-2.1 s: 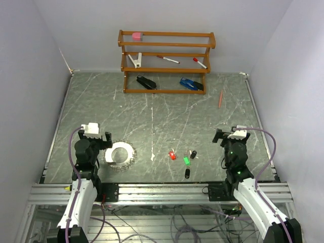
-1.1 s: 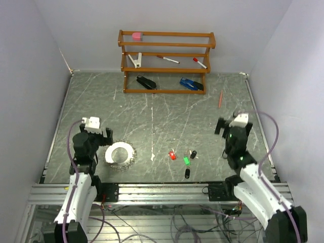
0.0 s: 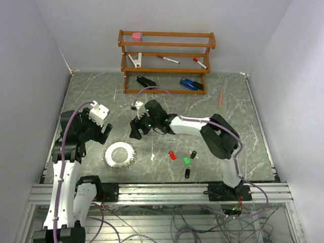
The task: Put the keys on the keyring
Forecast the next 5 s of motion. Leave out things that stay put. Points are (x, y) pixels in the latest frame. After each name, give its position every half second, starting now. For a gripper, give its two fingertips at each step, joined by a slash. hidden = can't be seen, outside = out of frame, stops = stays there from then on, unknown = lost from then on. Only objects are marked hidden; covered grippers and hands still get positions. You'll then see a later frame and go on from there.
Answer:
metal disc with keyrings: (119, 155) (119, 155) (119, 155) (121, 153) (123, 148) (125, 138) (127, 135) (128, 135) (130, 131) (130, 127) (130, 129)
robot's left gripper: (94, 121)/(109, 130) (91, 121)/(106, 130) (90, 121)/(106, 130) (90, 121)/(105, 131) (97, 108)/(111, 117) (110, 112)/(121, 121) (115, 116)/(124, 125) (117, 120)/(125, 130) (118, 124)/(126, 136) (116, 120)/(125, 132) (117, 115)/(126, 127)
robot's right gripper: (130, 136)/(137, 128) (125, 141)/(129, 134) (127, 144)/(128, 141) (130, 144)/(130, 144) (128, 129)/(128, 129) (130, 124)/(130, 124) (129, 122)/(130, 122) (129, 121)/(129, 120) (128, 118)/(129, 117) (128, 116)/(129, 116) (126, 120)/(126, 119)

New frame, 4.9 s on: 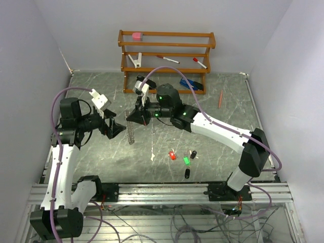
metal disc with keyrings: (130, 128) (130, 133) (132, 138) (130, 140) (126, 143) (127, 142) (129, 143) (129, 141) (128, 144) (131, 144) (134, 145)
robot's left gripper: (115, 115)/(125, 126) (120, 118)/(126, 130) (122, 124)/(125, 135) (122, 124)/(125, 134) (123, 121)/(126, 132) (124, 127)/(125, 136) (124, 128)/(125, 136) (125, 133)/(125, 135) (124, 135)/(124, 135) (125, 135)/(125, 135) (128, 137)/(128, 137)
robot's right gripper: (126, 119)/(127, 118) (126, 121)/(126, 121) (129, 125)/(129, 125) (129, 128)/(129, 127) (127, 132)/(127, 132) (126, 132)/(126, 131) (126, 134)/(126, 133) (125, 134)/(125, 134) (124, 136)/(125, 135) (126, 135)/(126, 133) (137, 117)/(140, 110)

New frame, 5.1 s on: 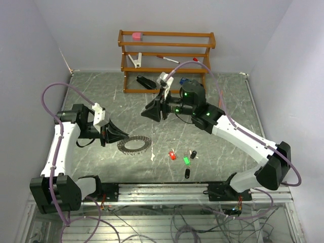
key with red tag: (173, 155) (173, 155) (173, 155) (173, 155) (173, 155) (173, 155) (173, 155) (172, 156) (172, 153) (167, 142) (153, 132)
robot's right gripper: (142, 113)/(145, 107) (163, 122)/(165, 121) (174, 146)/(176, 145) (174, 155)/(179, 155) (173, 156)/(177, 156) (173, 156)/(175, 156) (174, 157)/(175, 157) (176, 157)/(177, 157) (176, 156)/(176, 156) (166, 138)/(166, 138) (152, 125)/(153, 124)

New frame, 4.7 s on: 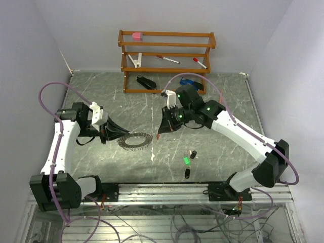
key with red tag: (158, 136) (148, 129) (138, 134) (135, 134) (133, 134) stops
robot's left gripper: (129, 133)/(129, 133) (129, 130)/(129, 130) stops
robot's right gripper: (159, 132)/(159, 131) (147, 124)/(147, 124) (138, 130)/(138, 130) (135, 132)/(136, 132) (134, 129)/(135, 129) (134, 128)/(135, 128) (133, 128)/(134, 127) (133, 128)/(133, 128) (132, 129)/(133, 128) (131, 129)/(132, 129) (131, 133)/(132, 133)

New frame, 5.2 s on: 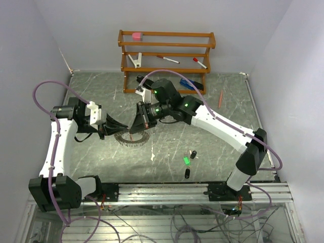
key with red tag: (131, 136) (134, 135) (137, 132) (135, 132) (133, 132) (132, 130) (132, 130) (132, 131) stops
robot's right gripper: (130, 132)/(130, 132) (134, 131)/(134, 131) (137, 128)/(138, 128) (135, 128)/(135, 128) (133, 127)/(134, 127) (132, 126)/(133, 126) (132, 126)/(133, 126) (133, 126)/(133, 126) (133, 127)/(133, 127) (132, 127)/(133, 127) (131, 125)/(131, 125)

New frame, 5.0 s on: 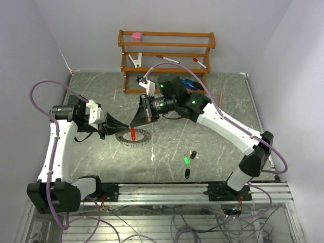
key with red tag: (133, 133) (134, 134) (138, 137) (136, 136) (137, 135) (135, 135) (135, 134) (135, 131) (137, 131) (149, 140) (158, 149)
robot's right gripper: (131, 125)/(131, 125) (130, 125)/(130, 125) (137, 129)/(138, 129) (137, 129)/(137, 129) (136, 130)/(136, 130) (134, 130)/(135, 130) (135, 129)/(135, 129) (133, 126)/(133, 126) (134, 127)/(135, 127) (152, 136)/(152, 136) (157, 147)/(158, 147)

